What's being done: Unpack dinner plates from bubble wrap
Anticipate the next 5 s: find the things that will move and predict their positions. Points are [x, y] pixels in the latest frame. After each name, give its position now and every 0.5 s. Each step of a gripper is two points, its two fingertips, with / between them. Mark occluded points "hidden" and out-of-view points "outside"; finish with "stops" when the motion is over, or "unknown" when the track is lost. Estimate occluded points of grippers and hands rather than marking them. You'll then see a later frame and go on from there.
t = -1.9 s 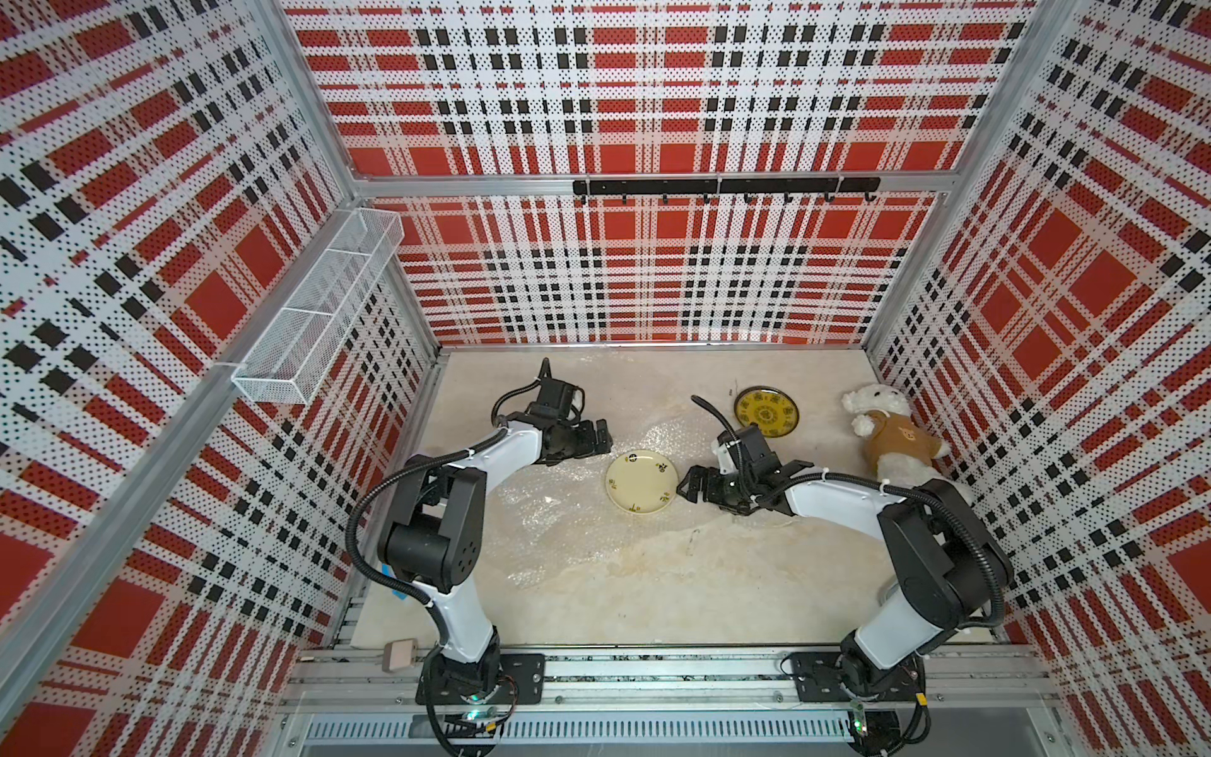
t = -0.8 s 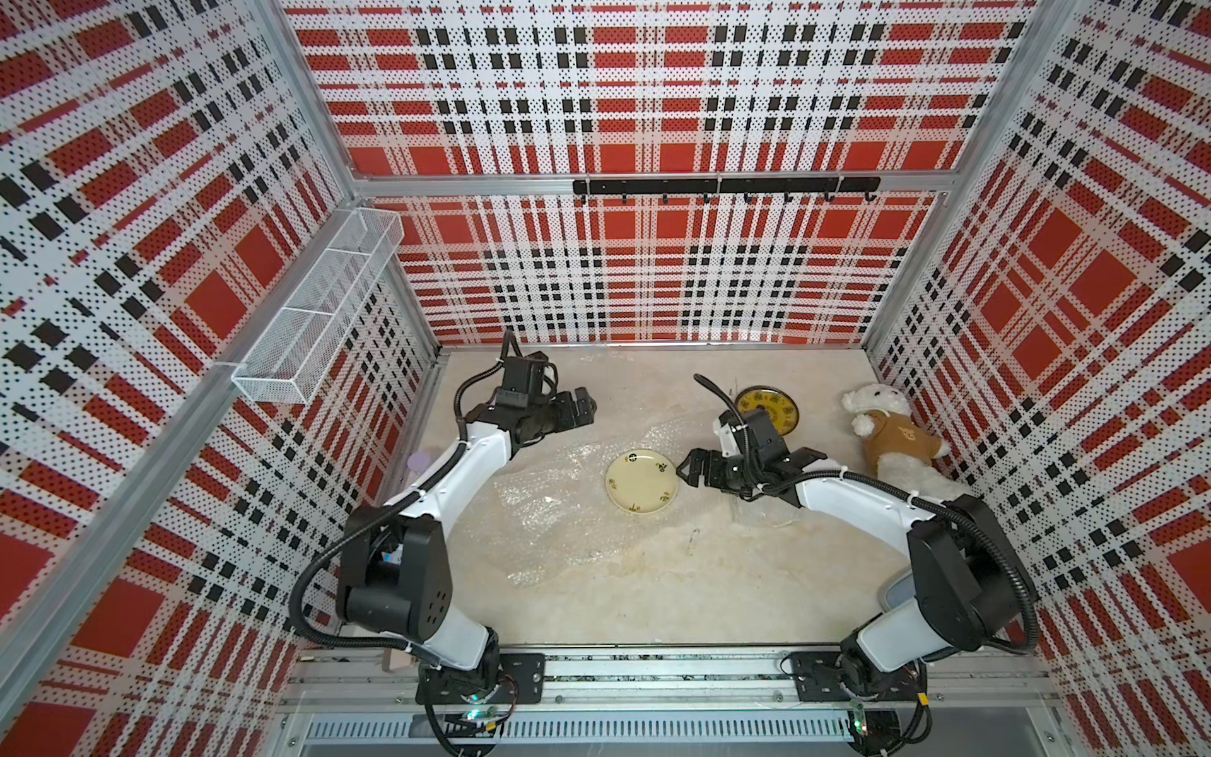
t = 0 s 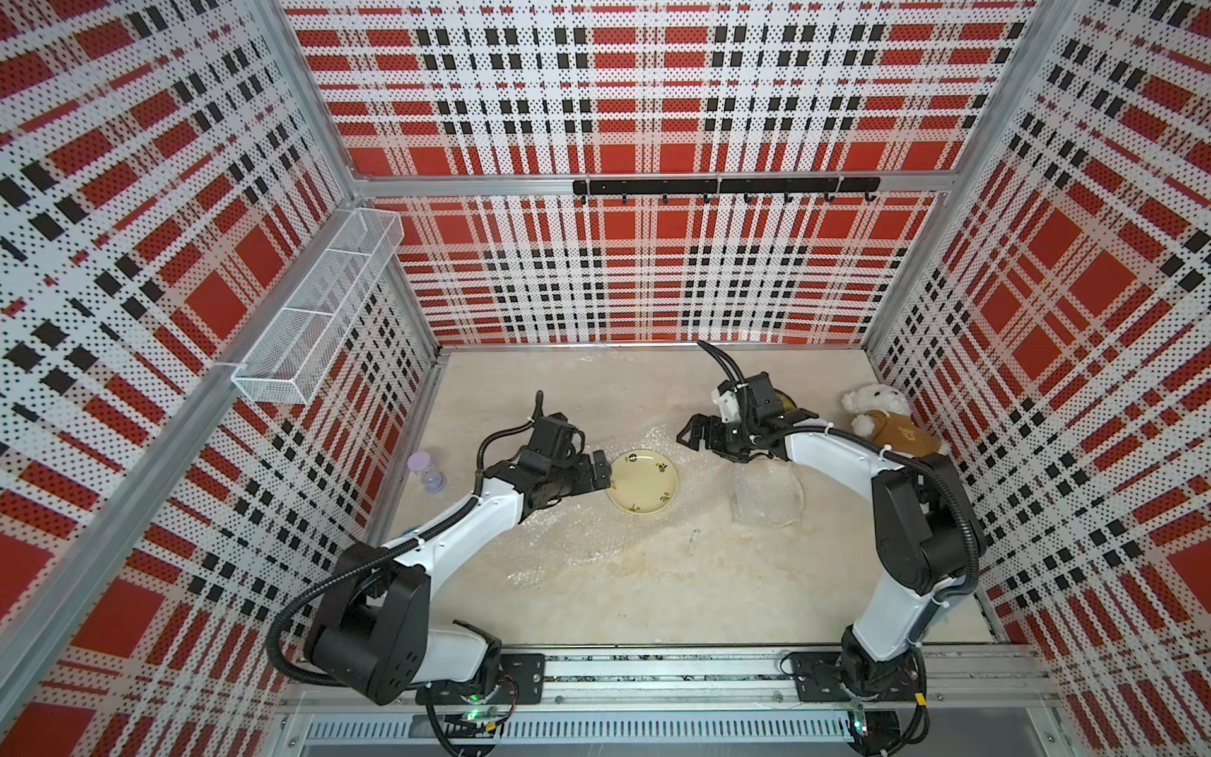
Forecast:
robot's left gripper: [565, 479]/[608, 469] [537, 476]/[574, 455] [528, 481]/[562, 457] [512, 481]/[546, 456] [538, 449]/[577, 431] [565, 464]/[605, 450] stops
robot's right gripper: [678, 439]/[711, 449] [691, 475]/[726, 486] [693, 478]/[728, 489] [694, 478]/[729, 489] [673, 461]/[701, 471] [657, 469]/[683, 480] [660, 474]/[680, 482] [664, 479]/[676, 484] [665, 482]/[673, 485] [669, 484]/[671, 485] [669, 473]/[670, 474]

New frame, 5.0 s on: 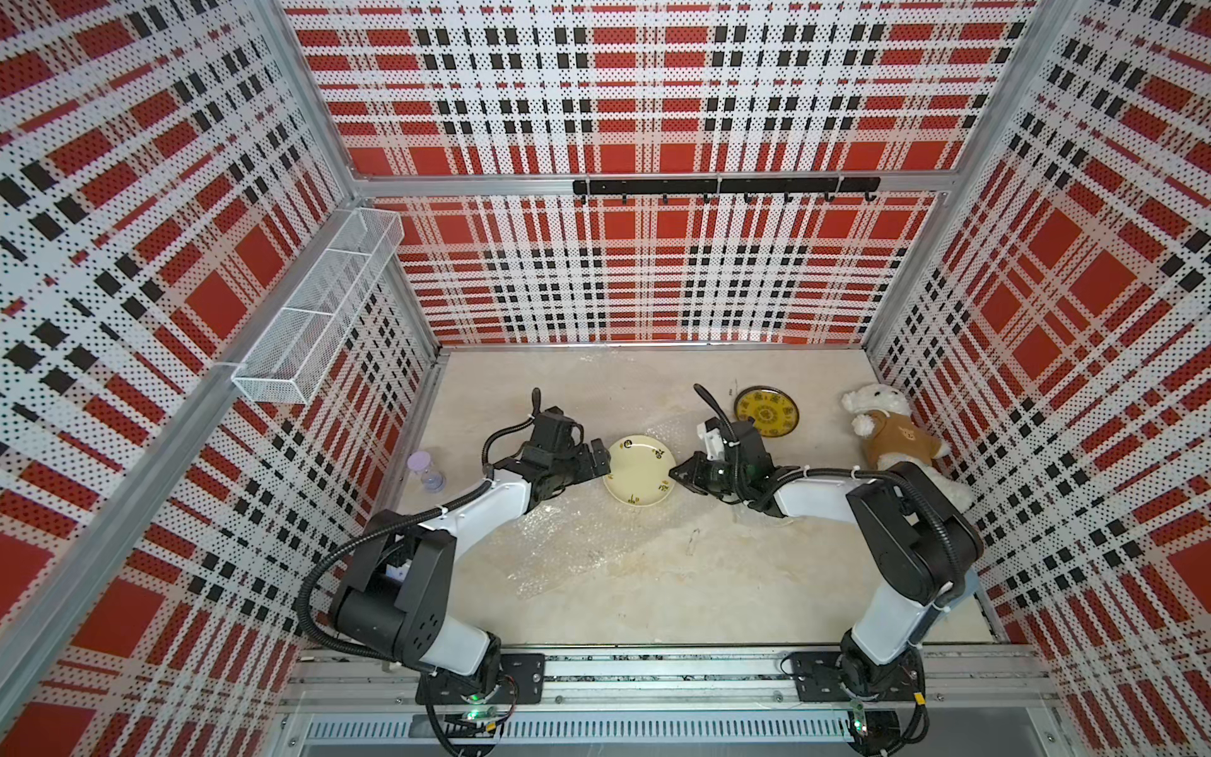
cream patterned plate: [640, 469] [675, 452] [711, 435] [757, 407] [761, 407] stops
robot's left gripper: [568, 470]/[609, 456] [567, 466]/[607, 452] [563, 462]/[602, 447] [562, 462]/[601, 447] [560, 463]/[599, 446] [559, 463]/[599, 447] [553, 463]/[593, 446] [548, 458]/[588, 442] [551, 406]/[593, 399] [574, 425]/[611, 431] [595, 442]/[623, 452]
robot's right gripper: [669, 473]/[670, 474] [703, 451]/[704, 451] [743, 444]/[744, 444] [783, 418]/[784, 419] [788, 417]/[789, 418] [794, 412]/[796, 415] [790, 415]/[799, 424] [793, 413]/[812, 427] [773, 444]/[807, 462] [773, 472]/[807, 491] [771, 473]/[803, 493]

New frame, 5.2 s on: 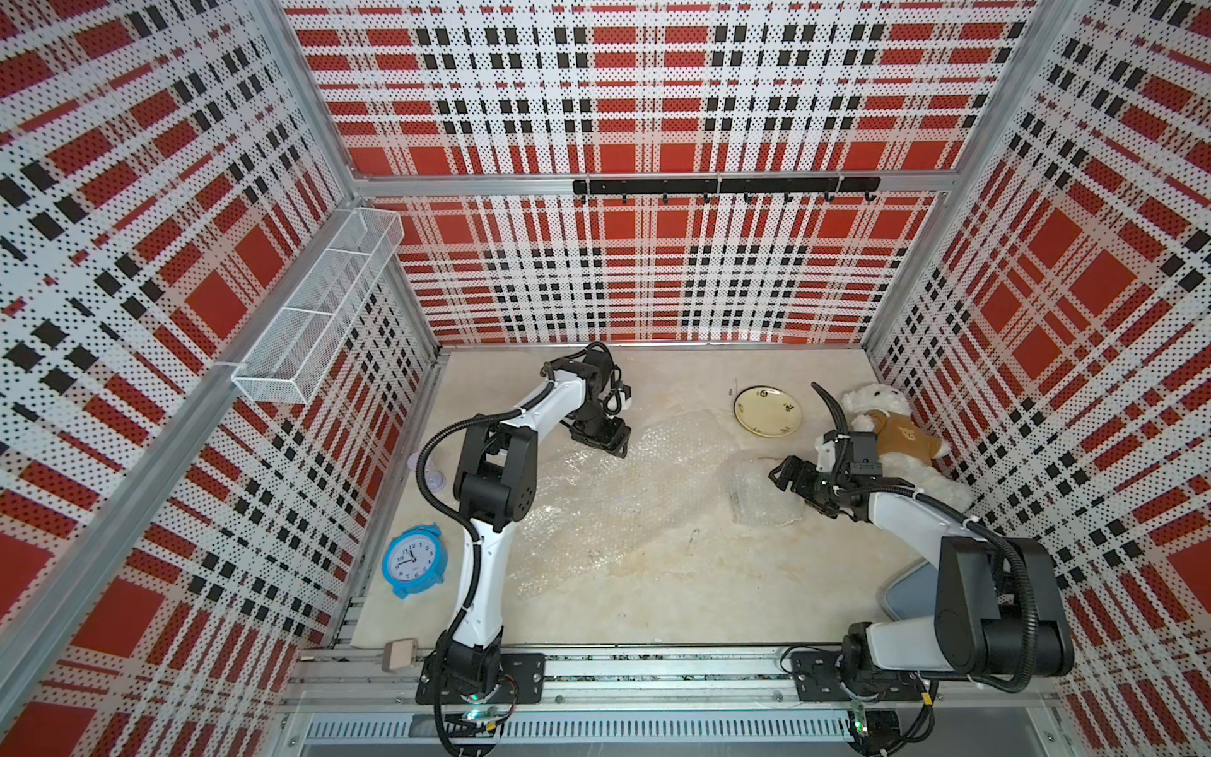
clear bubble wrap sheet: [602, 498] [602, 498] [601, 494] [600, 490] [575, 469] [558, 464] [552, 462] [545, 461] [542, 462] [543, 468] [545, 473]
robot's left gripper: [599, 446]/[625, 455] [605, 448]/[620, 454] [614, 453]/[615, 453] [606, 438]/[608, 438] [577, 406]/[578, 406] [558, 400]/[560, 400] [542, 411]/[544, 411] [540, 401]/[541, 401] [534, 404]/[554, 401] [539, 404]/[564, 403] [572, 448]/[595, 446]

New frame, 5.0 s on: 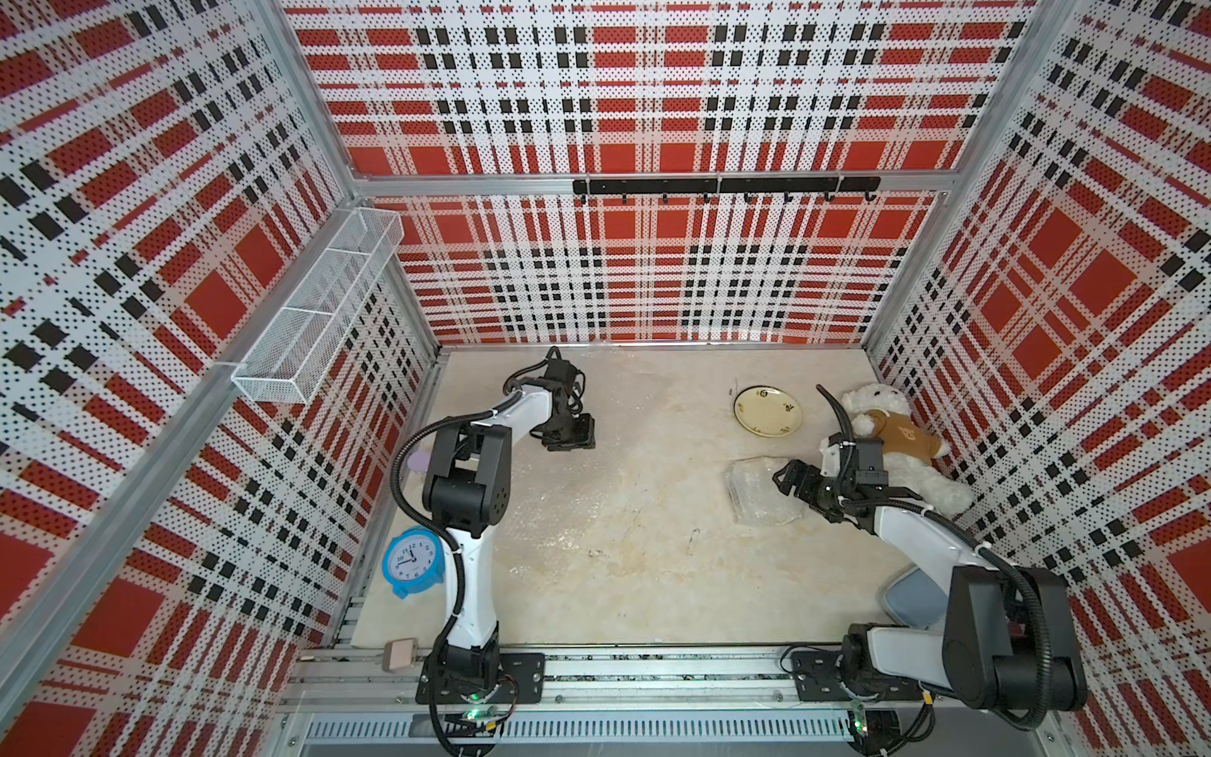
bubble-wrapped plate: [763, 492] [763, 492] [763, 492] [763, 492] [763, 492] [761, 491] [754, 488] [744, 485] stops
robot's left gripper: [572, 448]/[595, 446] [570, 456]/[593, 452] [570, 459]/[597, 455] [610, 439]/[650, 435] [654, 444]/[693, 441] [657, 445]/[695, 441] [657, 448]/[695, 445] [662, 456]/[699, 453] [660, 468]/[698, 465] [664, 467]/[702, 463] [670, 481]/[705, 474]
robot's right gripper: [774, 478]/[808, 496] [774, 481]/[809, 499] [774, 481]/[808, 497] [775, 479]/[797, 488] [770, 488]/[791, 497] [762, 495]/[767, 497] [760, 485]/[761, 486] [748, 487]/[751, 490] [740, 500]/[756, 510] [735, 494]/[747, 502] [733, 497]/[741, 503]

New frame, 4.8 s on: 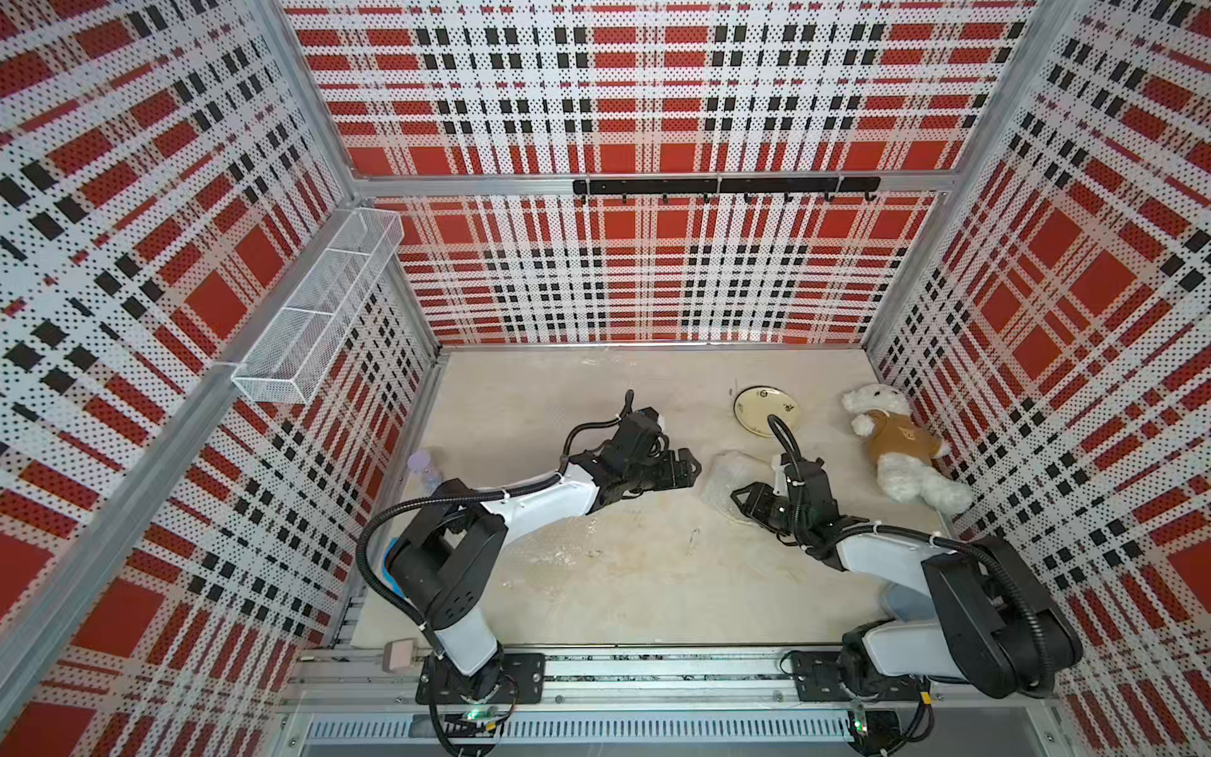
robot's left gripper: [664, 474]/[701, 469] [685, 478]/[716, 470] [700, 478]/[728, 467] [689, 487]/[717, 477] [680, 493]/[700, 485] [687, 500]/[704, 493] [695, 496]/[711, 490] [702, 491]/[718, 484] [709, 492]/[711, 491] stops
robot's right gripper: [732, 495]/[745, 503] [737, 495]/[738, 495] [739, 490]/[740, 491] [740, 490]/[741, 491] [739, 483]/[739, 483] [738, 483]/[739, 483] [737, 483]/[738, 484] [736, 482]/[737, 483] [733, 480]/[734, 481] [735, 479]/[736, 479] [743, 474]/[743, 475]

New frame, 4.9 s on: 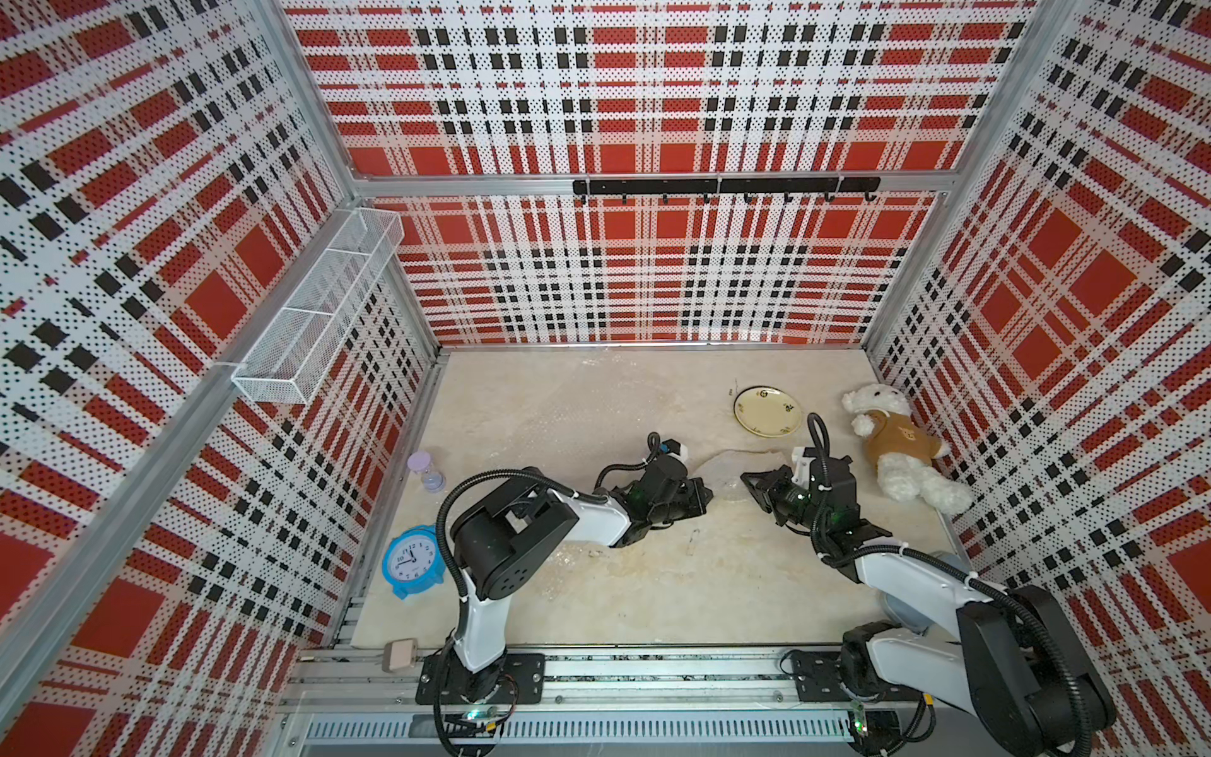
robot's right gripper: [744, 474]/[744, 475] [739, 473]/[739, 473] [734, 478]/[734, 479] [732, 483]/[732, 484] [729, 483]/[729, 484] [729, 482]/[729, 483] [722, 470]/[723, 477] [727, 475]/[735, 489] [732, 480]/[750, 494] [727, 489]/[748, 501] [718, 502]/[744, 515]

